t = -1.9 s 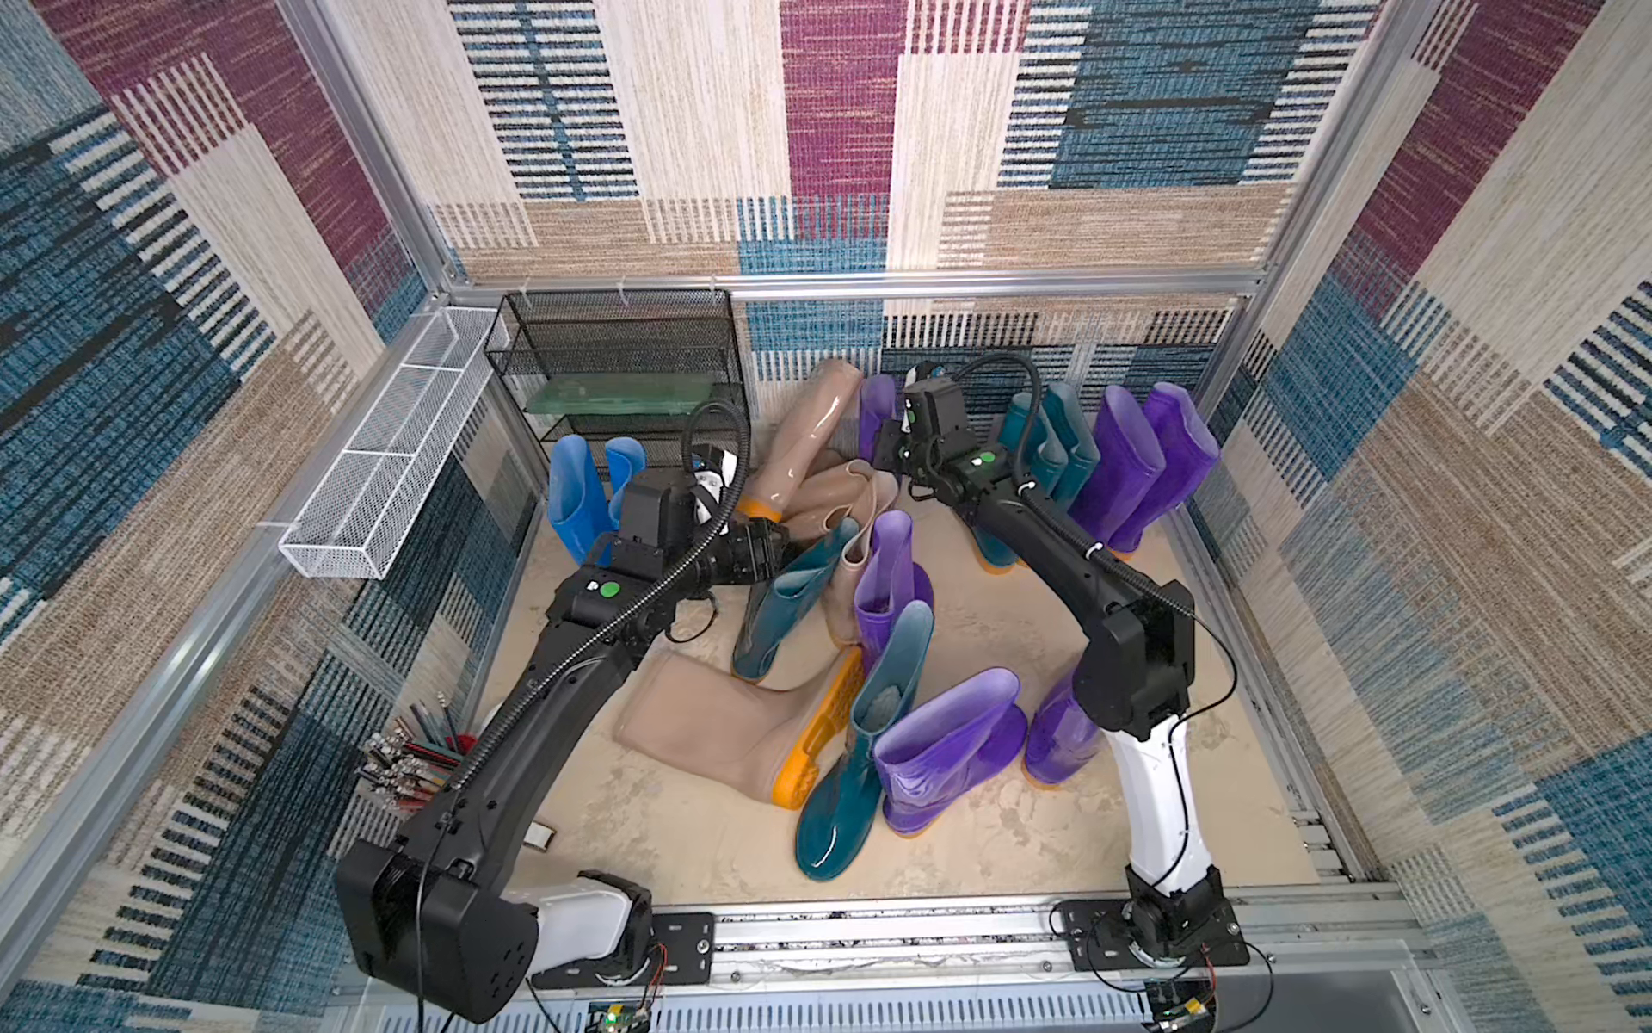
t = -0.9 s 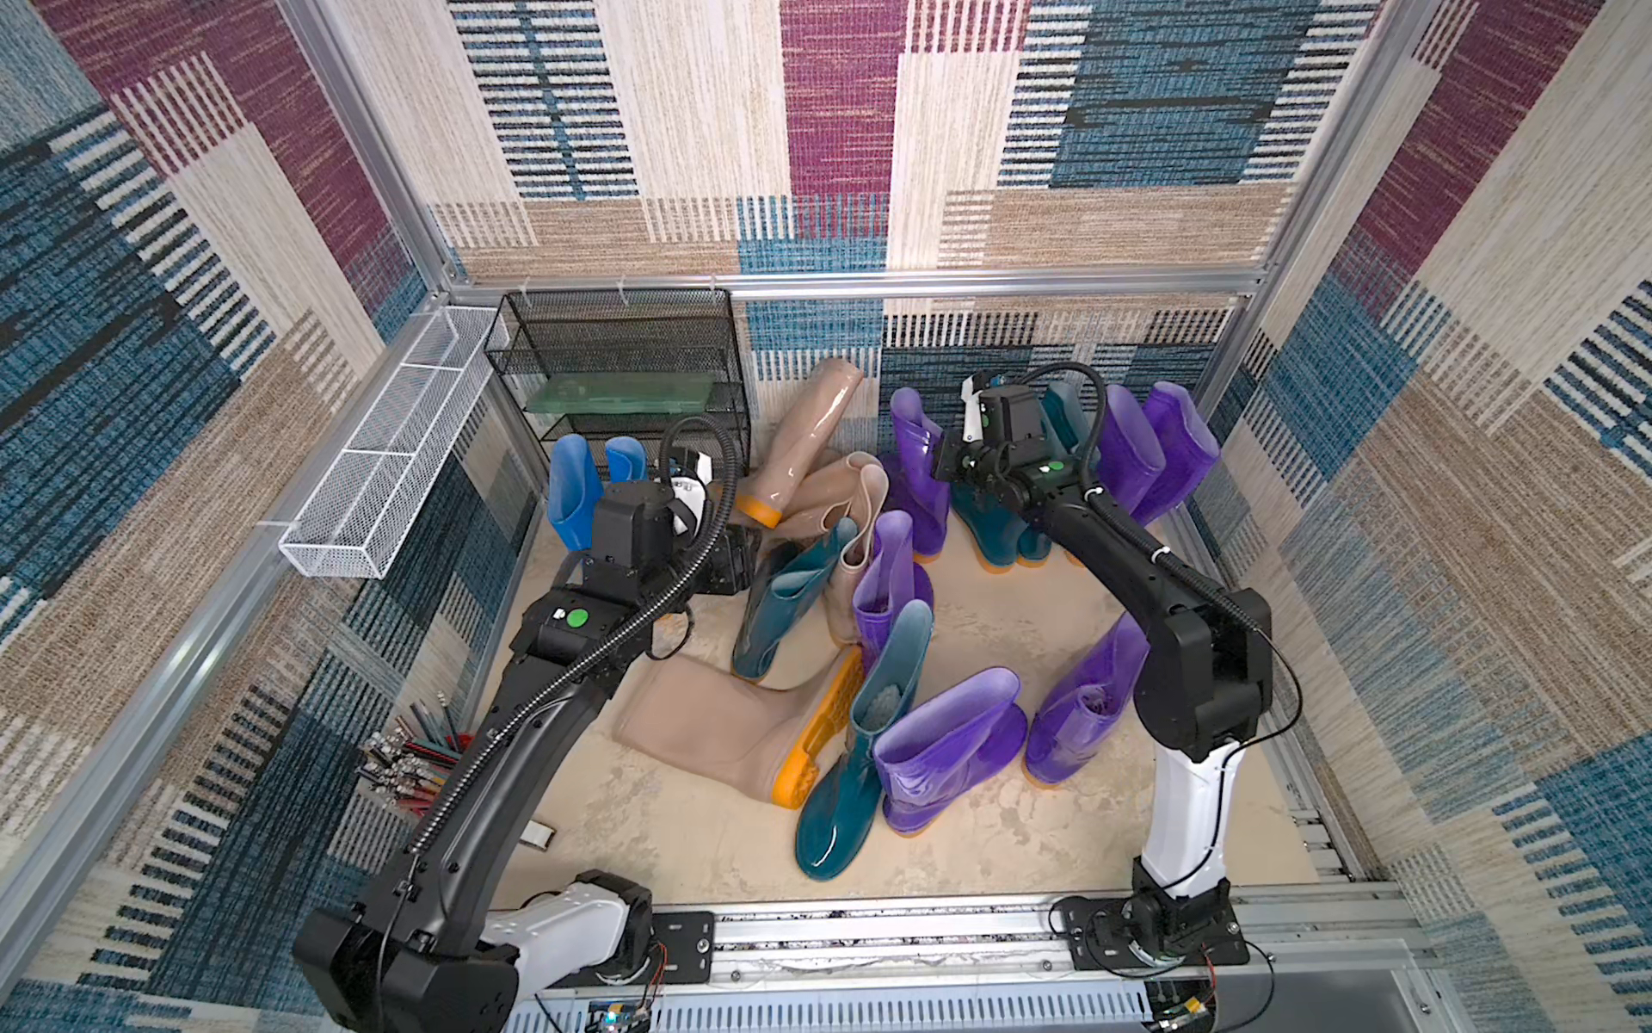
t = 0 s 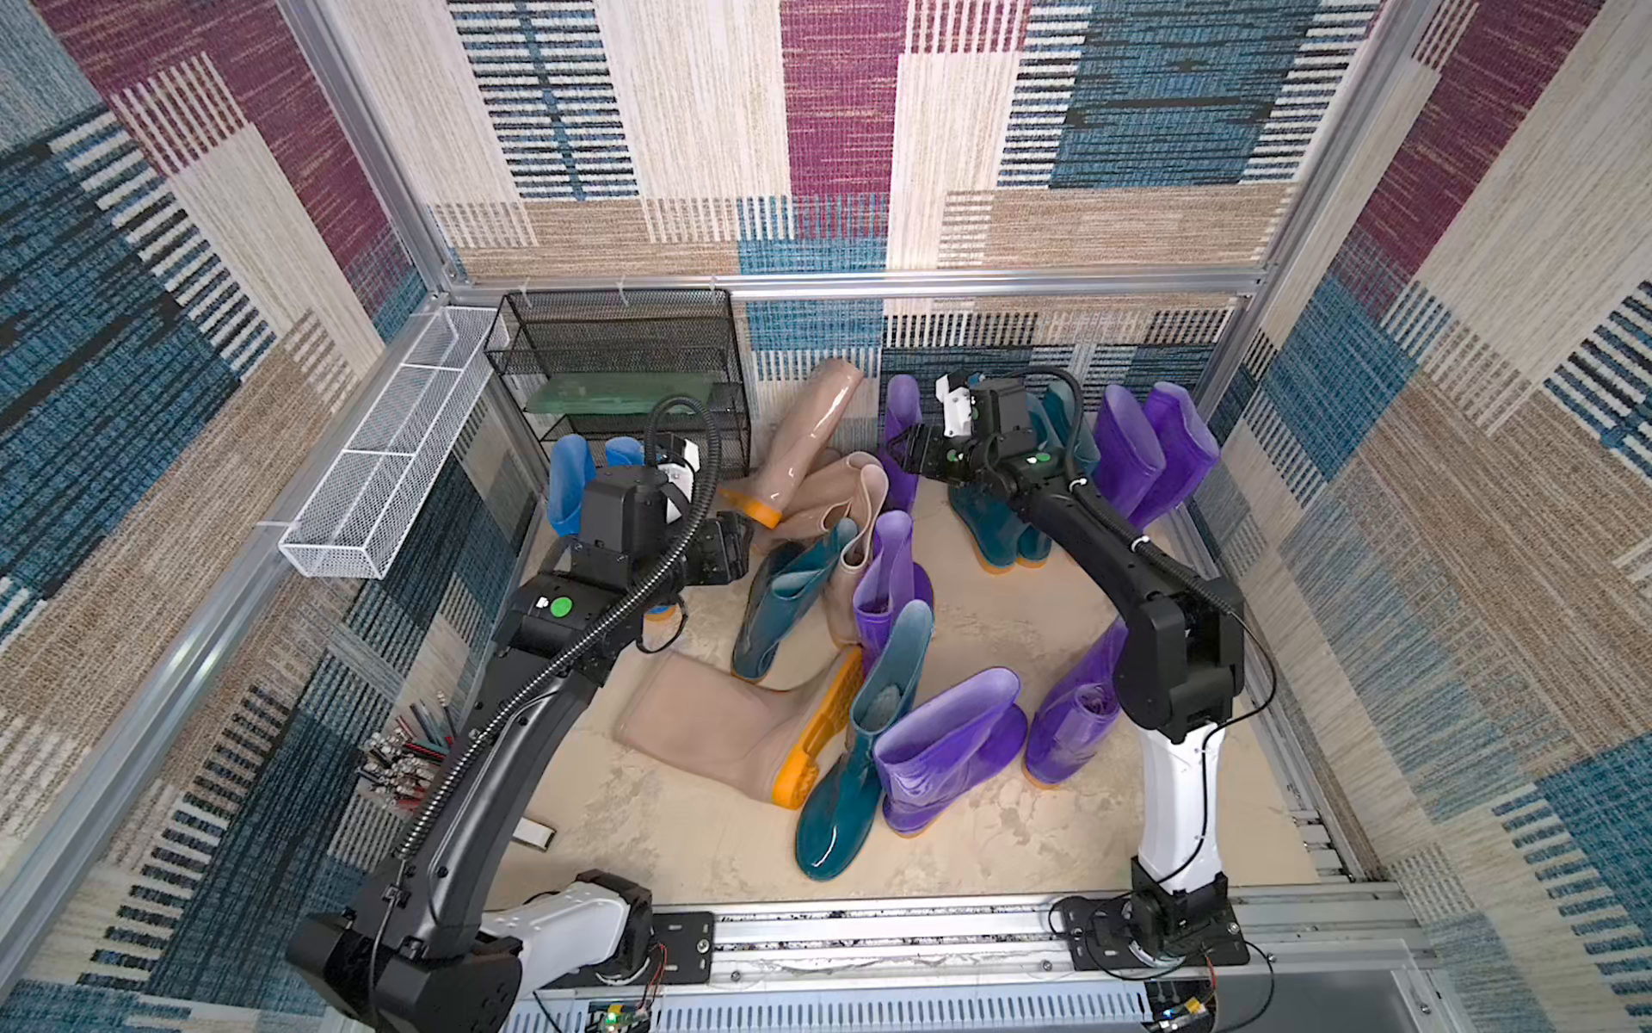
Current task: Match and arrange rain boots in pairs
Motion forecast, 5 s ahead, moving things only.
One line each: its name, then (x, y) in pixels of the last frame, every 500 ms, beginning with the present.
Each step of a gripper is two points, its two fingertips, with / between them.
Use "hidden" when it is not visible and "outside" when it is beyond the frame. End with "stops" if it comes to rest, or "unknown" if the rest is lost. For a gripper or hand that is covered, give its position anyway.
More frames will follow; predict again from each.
purple rain boot: (1089, 700) (1089, 700) (1089, 700) (1080, 691) (1071, 682) (1040, 632) (1004, 553) (989, 529) (981, 519) (972, 508) (960, 497)
robot's left gripper: (704, 528)/(752, 525) (738, 508)/(784, 509) (741, 536)/(786, 539) (745, 536)/(789, 540) (745, 537)/(789, 541) (744, 538)/(788, 542) (731, 535)/(777, 539) (728, 519)/(775, 522) stops
robot's right gripper: (887, 444)/(918, 452) (983, 439)/(1041, 452) (1085, 571)/(1157, 602) (1094, 597)/(1166, 629) (1103, 640)/(1106, 641) (1046, 565)/(1053, 565) (998, 506)/(1004, 506) (981, 451)/(986, 450) (944, 425)/(949, 425) (986, 438)/(991, 439) (998, 447)/(1003, 447)

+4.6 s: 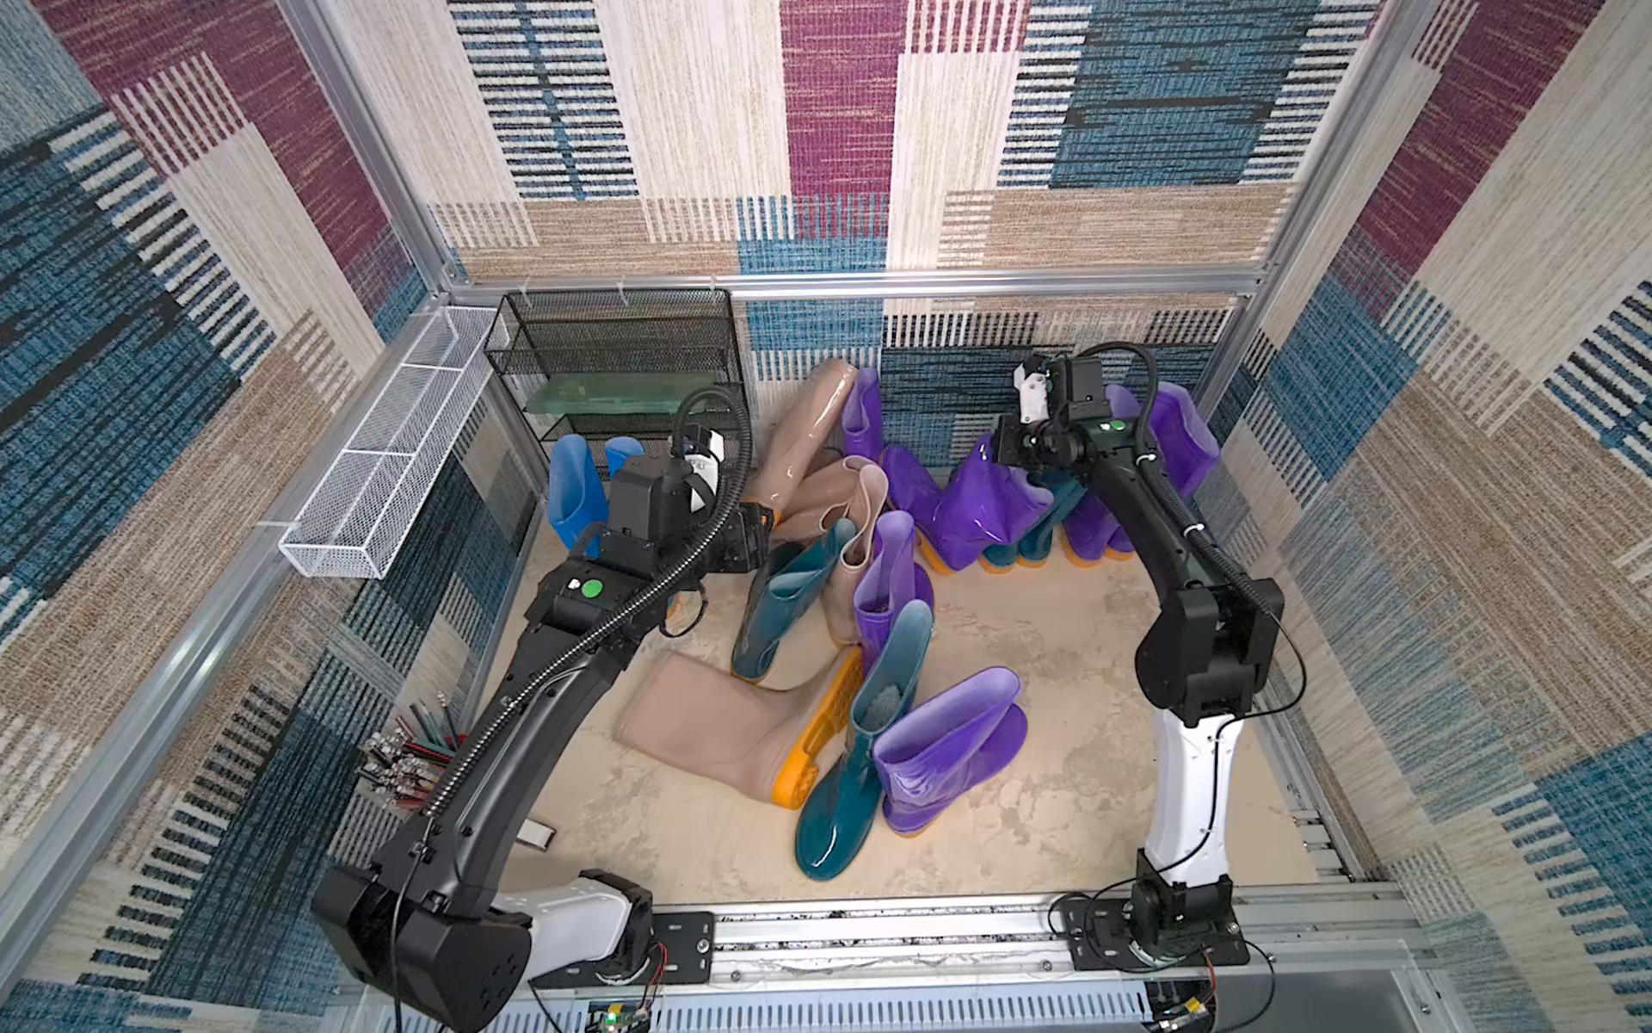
purple rain boot: (971, 506) (957, 495) (944, 483) (942, 475) (946, 472) (953, 467) (954, 476) (956, 483) (959, 489) stops
robot's left gripper: (724, 516)/(772, 516) (730, 520)/(777, 518) (731, 520)/(777, 518) (738, 518)/(783, 516) (751, 506)/(797, 505) (749, 518)/(795, 518) (742, 515)/(789, 515) (743, 517)/(790, 517) (756, 507)/(803, 507) (788, 526)/(839, 537) (821, 573)/(871, 597)
robot's right gripper: (991, 442)/(996, 442) (996, 452)/(1001, 452) (959, 418)/(964, 419) (945, 419)/(975, 425) (958, 392)/(1016, 397) (950, 502)/(1008, 500) (942, 463)/(944, 463) (972, 490)/(977, 489) (935, 496)/(977, 488) (950, 475)/(1011, 470) (998, 506)/(1068, 512)

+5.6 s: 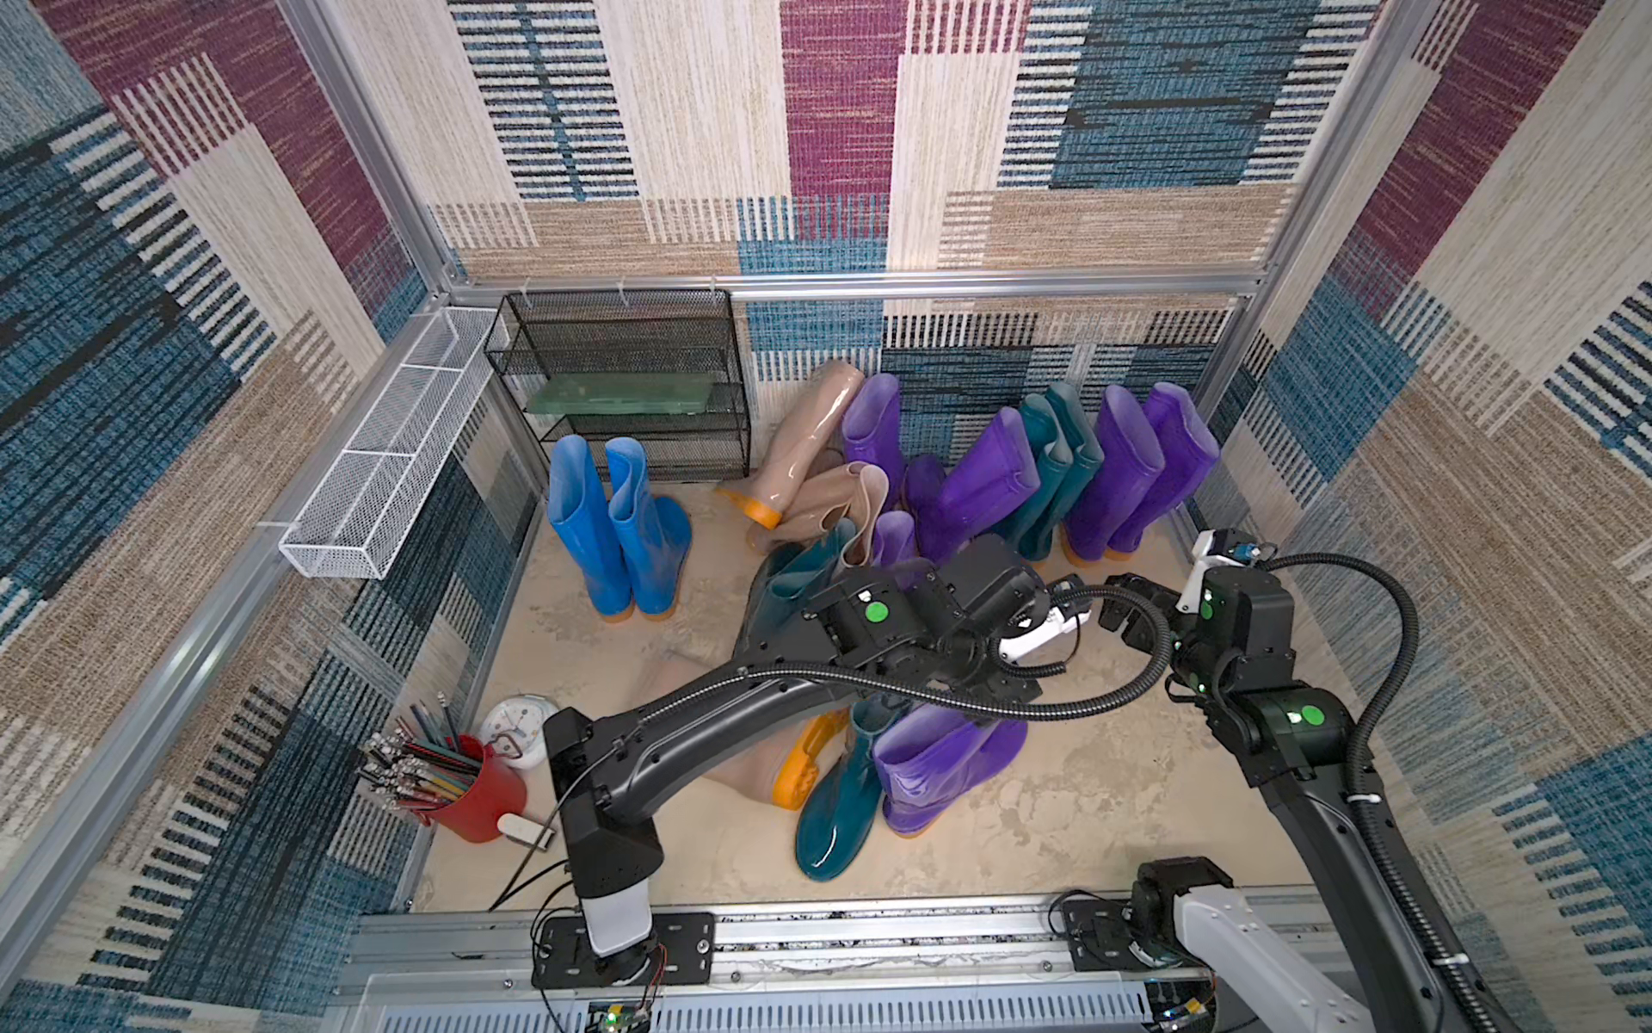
short purple rain boot: (950, 749) (960, 741) (1045, 679) (1058, 677) stops
short purple rain boot: (891, 586) (891, 586) (891, 586) (891, 586) (891, 586) (891, 586) (893, 586) (898, 586) (912, 560) (917, 557) (908, 585)
teal rain boot: (862, 744) (862, 744) (862, 744) (862, 744) (862, 744) (862, 744) (862, 746) (862, 749) (937, 702) (989, 686) (989, 713)
robot's left gripper: (997, 640)/(1027, 695) (1026, 678)/(1029, 683) (1068, 591)/(1073, 594) (1070, 562)/(1121, 590) (891, 517)/(955, 550) (682, 552)/(750, 556) (680, 565)/(746, 567) (693, 573)/(756, 575) (699, 574)/(760, 577) (706, 576)/(766, 579) (712, 578)/(771, 581)
robot's right gripper: (1109, 581)/(1178, 609) (1117, 573)/(1187, 601) (1184, 549)/(1252, 593) (1172, 548)/(1237, 588) (1026, 536)/(1094, 543) (846, 559)/(914, 557) (853, 570)/(917, 572) (882, 577)/(893, 576) (930, 530)/(937, 529) (944, 534)/(951, 534) (907, 541)/(959, 542)

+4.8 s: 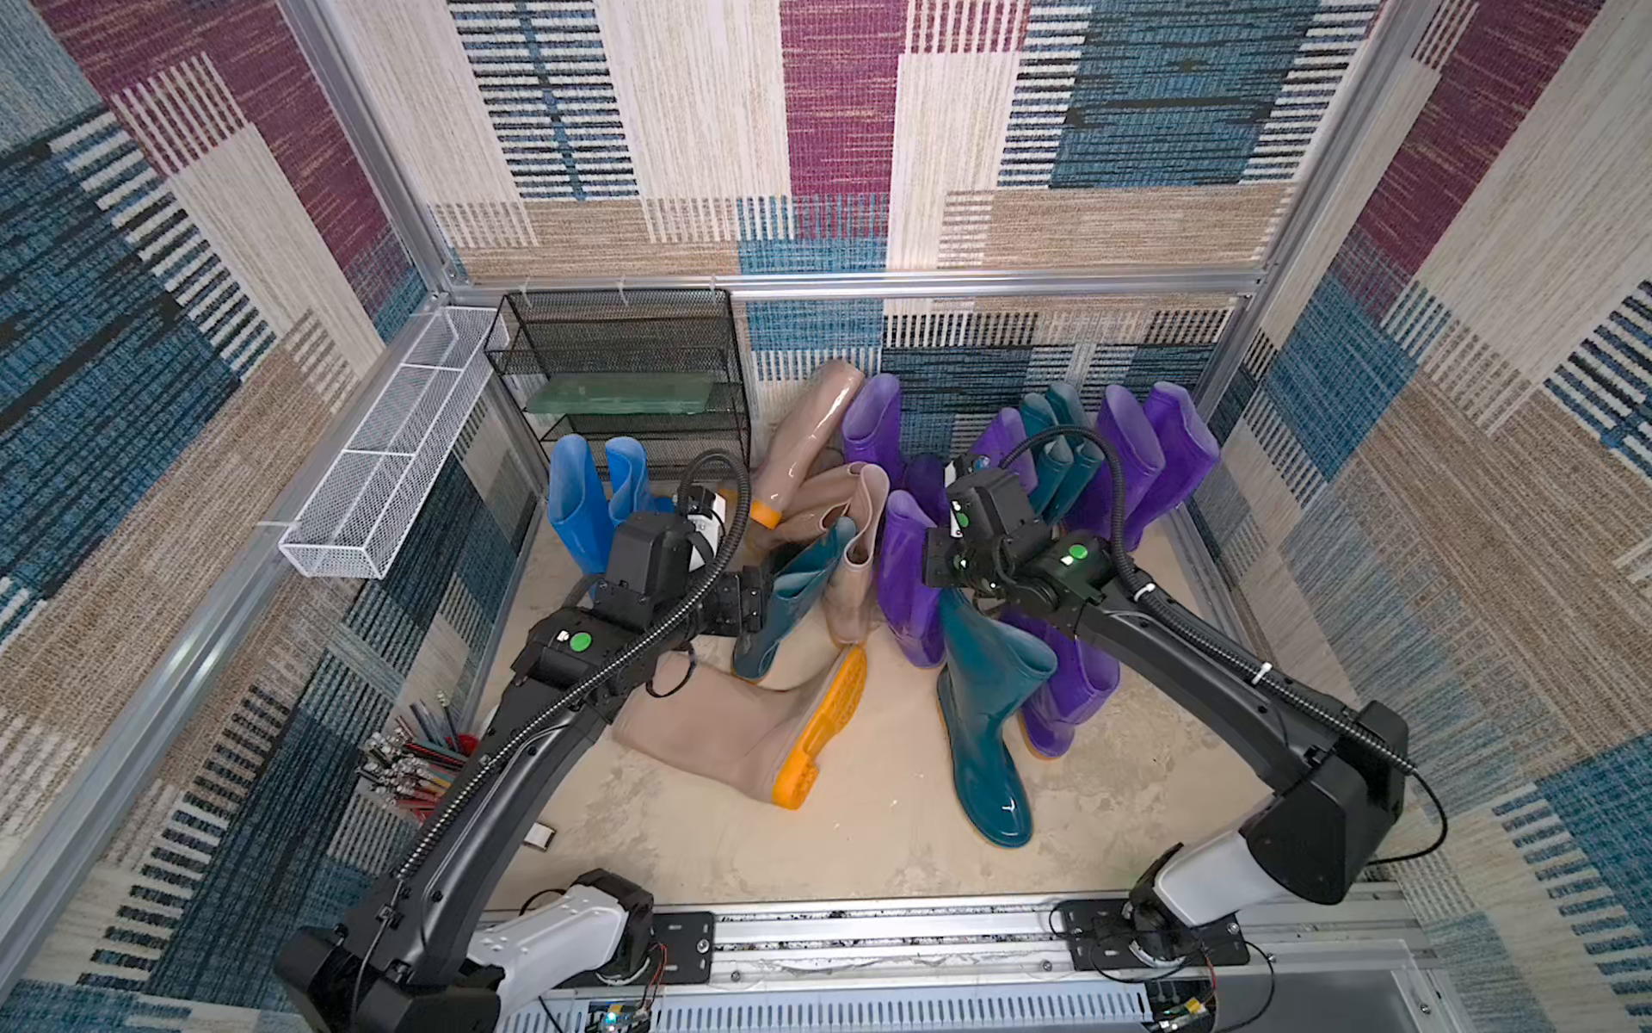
beige rain boot: (743, 728) (743, 728) (743, 728) (743, 728) (743, 728) (743, 725) (762, 718) (788, 726) (812, 744) (824, 764) (826, 772)
robot's left gripper: (711, 578)/(770, 581) (672, 636)/(729, 618) (634, 763)/(670, 711) (651, 760)/(666, 730) (639, 763)/(662, 720) (648, 734)/(650, 731) (672, 664)/(674, 662) (753, 698)/(755, 698) (780, 737)/(802, 748) (777, 721)/(809, 740) (775, 659)/(821, 682)
robot's right gripper: (930, 546)/(939, 547) (894, 543)/(960, 534) (804, 595)/(874, 565) (797, 609)/(867, 580) (809, 602)/(879, 575) (819, 609)/(889, 581) (844, 590)/(915, 567) (862, 586)/(934, 565) (869, 587)/(941, 566) (863, 586)/(936, 563) (856, 585)/(928, 562)

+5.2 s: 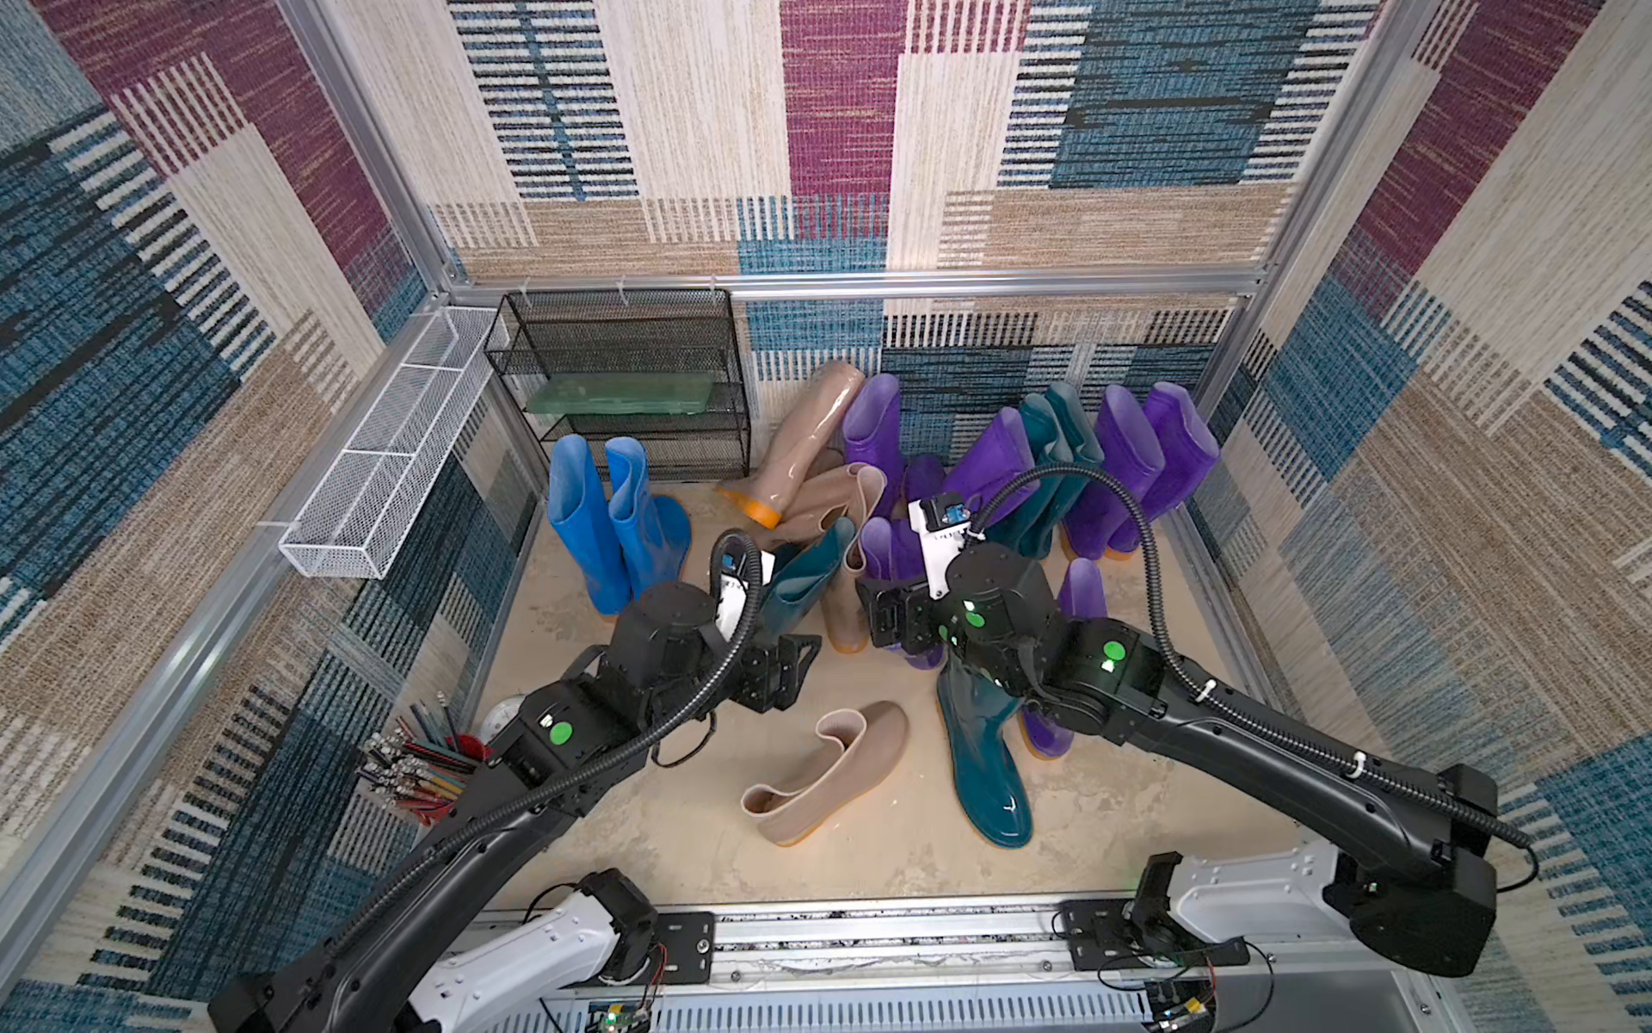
short purple rain boot: (903, 594) (903, 594) (909, 597) (921, 597) stops
teal rain boot: (787, 597) (787, 597) (777, 603) (745, 625) (688, 664) (662, 690) (658, 697) (653, 698) stops
robot's left gripper: (762, 620)/(818, 641) (775, 589)/(806, 598) (772, 590)/(776, 591) (675, 602)/(680, 602) (579, 658)/(584, 656) (554, 698)/(559, 696) (587, 680)/(592, 679) (553, 662)/(637, 634) (697, 532)/(758, 530) (786, 406)/(844, 412) (817, 422)/(828, 423)
robot's right gripper: (860, 582)/(933, 558) (876, 569)/(948, 548) (835, 543)/(902, 528) (903, 532)/(911, 530) (920, 537)/(928, 536) (920, 534)/(936, 532) (908, 538)/(966, 530) (928, 534)/(999, 528) (935, 506)/(1007, 501) stops

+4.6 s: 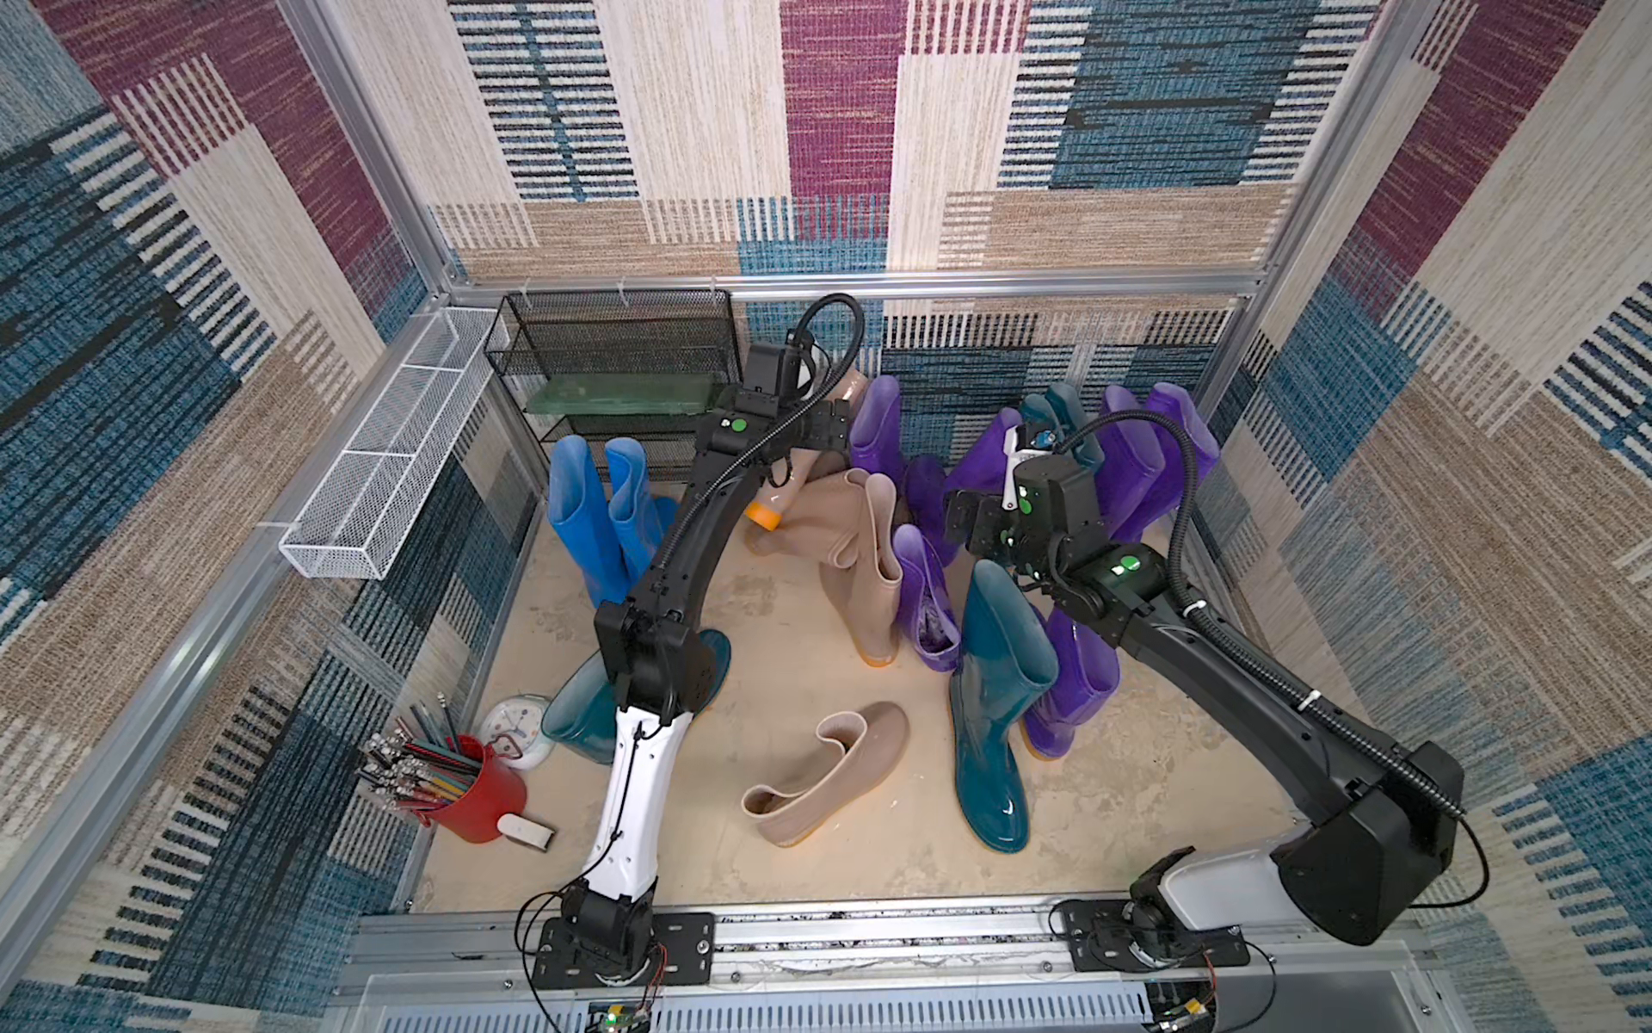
beige rain boot: (795, 447) (784, 464) (766, 485) (725, 519) (702, 530) stops
beige rain boot: (816, 514) (816, 517) (816, 519) (816, 519) (816, 519) (816, 519) (816, 519) (815, 518) (803, 502) (773, 525) (758, 528)
robot's left gripper: (788, 408)/(846, 415) (817, 421)/(819, 422) (768, 475)/(771, 476) (714, 503)/(718, 503) (648, 547)/(694, 531) (656, 517)/(709, 500) (785, 507)/(833, 516) (826, 544)/(866, 557) (787, 491)/(792, 492) (745, 511)/(750, 511) (726, 508)/(730, 506)
robot's right gripper: (945, 498)/(1014, 502) (948, 504)/(1015, 510) (935, 506)/(1000, 508) (913, 505)/(979, 498) (871, 504)/(939, 488) (862, 508)/(933, 490) (934, 494)/(1009, 486) (959, 509)/(1030, 504) (995, 495)/(1063, 498) (989, 500)/(1052, 499) (953, 494)/(1015, 491)

